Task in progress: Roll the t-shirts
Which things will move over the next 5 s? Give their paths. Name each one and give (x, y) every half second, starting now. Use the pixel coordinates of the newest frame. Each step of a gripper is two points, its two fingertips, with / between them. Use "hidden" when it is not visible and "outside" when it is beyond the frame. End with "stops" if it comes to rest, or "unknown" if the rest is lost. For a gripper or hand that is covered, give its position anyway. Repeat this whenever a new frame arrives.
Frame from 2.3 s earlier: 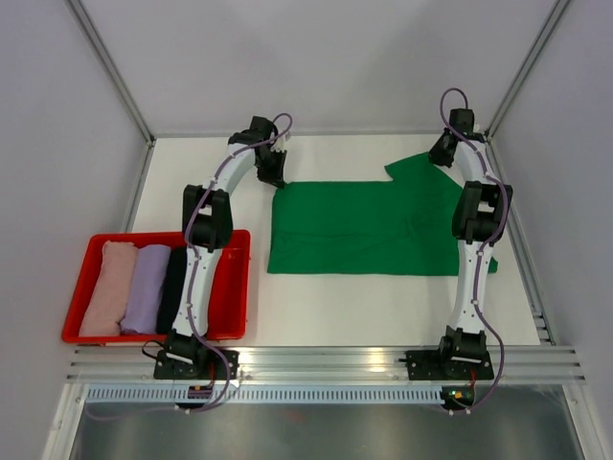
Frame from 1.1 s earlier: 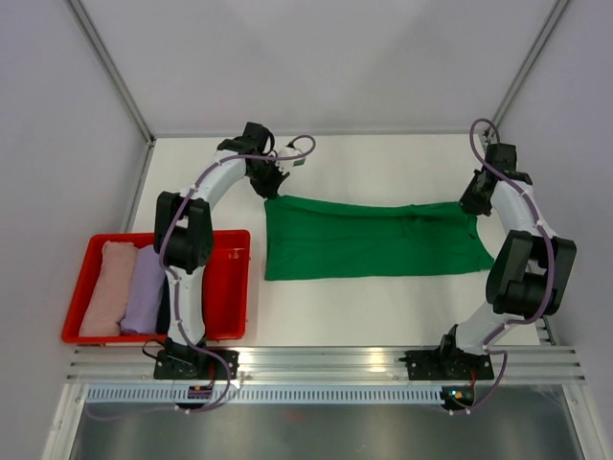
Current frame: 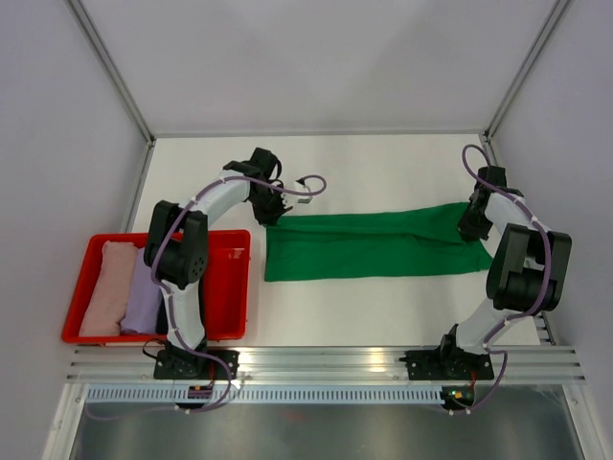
robot's left gripper: (274, 224)/(274, 224) (268, 230)/(269, 237) (284, 215)/(286, 227) (273, 237)/(273, 249) (274, 237)/(274, 242) (274, 236)/(274, 236) (276, 211)/(276, 211) (273, 218)/(273, 218) (270, 240)/(270, 240) stops
robot's right gripper: (466, 240)/(466, 240) (466, 234)/(476, 239) (423, 200)/(436, 202) (415, 211)/(428, 213) (417, 217)/(421, 218) (420, 218)/(420, 218) (425, 195)/(425, 195) (429, 210)/(429, 210) (430, 234)/(430, 234) (426, 249)/(426, 249) (420, 254)/(420, 254)

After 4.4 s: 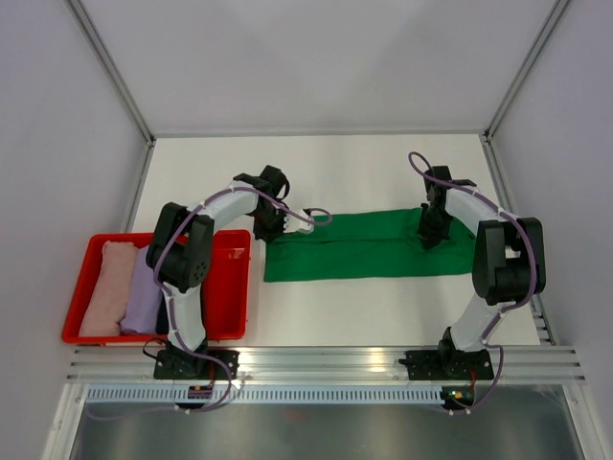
robot's left gripper: (270, 241)/(270, 241) (269, 239)/(269, 239) (268, 239)/(268, 239) (268, 238)/(268, 239) (266, 229)/(265, 240) stops
robot's right gripper: (426, 248)/(426, 248) (420, 253)/(420, 253) (412, 254)/(412, 254) (399, 250)/(419, 259) (461, 246)/(464, 248) (454, 249)/(461, 255) (456, 250)/(456, 250) (457, 256)/(457, 256) (458, 268)/(458, 268) (457, 267)/(464, 272) (408, 236)/(420, 237)

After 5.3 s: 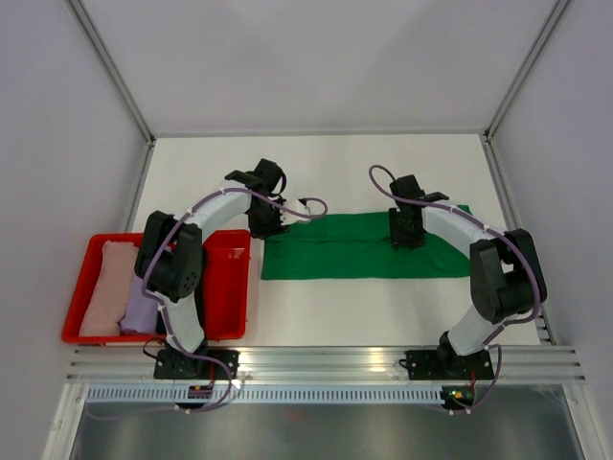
green t-shirt: (375, 245) (375, 245) (375, 245) (375, 246) (374, 246) (375, 241) (375, 227) (374, 227) (365, 236) (347, 234) (346, 227)
robot's left gripper: (264, 227)/(265, 239) (263, 227)/(265, 239) (263, 227)/(264, 239) (263, 227)/(264, 239) (267, 223)/(269, 234) (279, 218)/(283, 225) (272, 214)/(279, 222) (269, 227)/(276, 235) (265, 258)/(270, 267) (269, 271)/(272, 280) (275, 278)/(278, 287)
robot's right gripper: (396, 248)/(408, 247) (398, 260)/(401, 260) (397, 258)/(397, 258) (384, 262)/(400, 259) (426, 228)/(427, 229) (449, 254)/(449, 254) (450, 211)/(450, 211) (446, 210)/(446, 210) (429, 209)/(429, 209) (397, 181)/(397, 181) (392, 163)/(397, 167)

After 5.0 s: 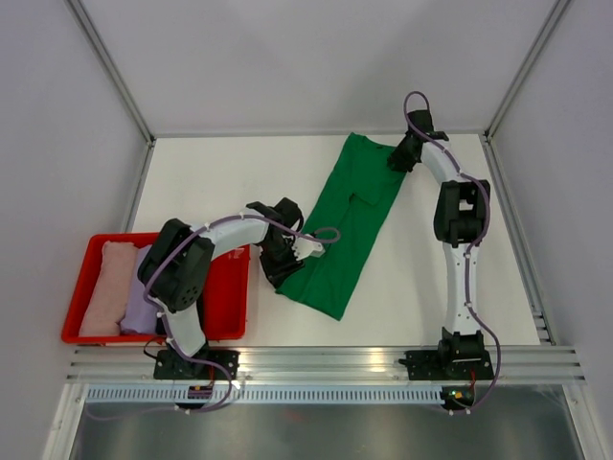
green t-shirt: (346, 227) (346, 227) (348, 220) (351, 214) stops
robot's left gripper: (275, 277)/(278, 287) (267, 275)/(270, 285) (263, 275)/(267, 284) (270, 265)/(274, 276) (284, 245)/(288, 256) (263, 246)/(270, 255) (259, 265)/(266, 274) (259, 262)/(266, 272) (264, 265)/(271, 276) (272, 271)/(277, 284) (271, 271)/(276, 284)
robot's right gripper: (391, 164)/(395, 168) (415, 162)/(423, 170) (400, 165)/(400, 165) (389, 146)/(393, 152) (425, 148)/(434, 156) (400, 229)/(412, 233) (380, 274)/(392, 277) (367, 294)/(379, 297) (375, 290)/(375, 290) (379, 292)/(385, 294) (364, 289)/(365, 289)

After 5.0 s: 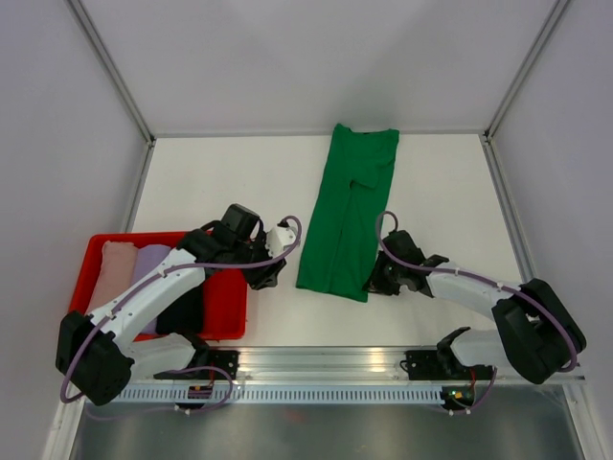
robot's left gripper: (271, 272)/(277, 284) (269, 272)/(275, 284) (272, 261)/(274, 278) (325, 274)/(325, 274) (328, 290)/(328, 290) (323, 295)/(323, 295) (318, 291)/(317, 298) (316, 295)/(310, 310) (322, 298)/(317, 311) (321, 299)/(317, 310) (319, 304)/(319, 304)
robot's right gripper: (364, 289)/(365, 289) (381, 288)/(381, 288) (384, 269)/(405, 275) (384, 286)/(384, 286) (379, 296)/(379, 296) (381, 301)/(381, 301) (381, 251)/(384, 251) (399, 239)/(424, 228) (398, 292)/(402, 267) (396, 320)/(393, 303) (388, 309)/(387, 303)

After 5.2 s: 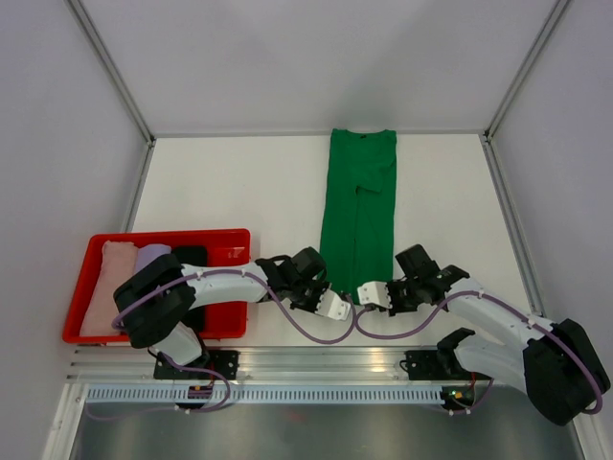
robot's left gripper: (319, 304)/(319, 304) (318, 289)/(318, 289) (319, 290)/(315, 302) (322, 293)/(315, 305) (321, 300)/(321, 300) (322, 282)/(322, 282) (321, 280)/(321, 280) (321, 290)/(321, 290) (324, 272)/(324, 272) (323, 266)/(323, 266) (324, 259)/(324, 259)
robot's right gripper: (386, 306)/(386, 305) (383, 297)/(383, 297) (384, 298)/(384, 298) (388, 303)/(388, 303) (387, 302)/(387, 302) (386, 291)/(386, 291) (387, 284)/(387, 284) (389, 283)/(389, 283) (387, 273)/(387, 273) (393, 264)/(395, 260) (394, 244)/(403, 240)

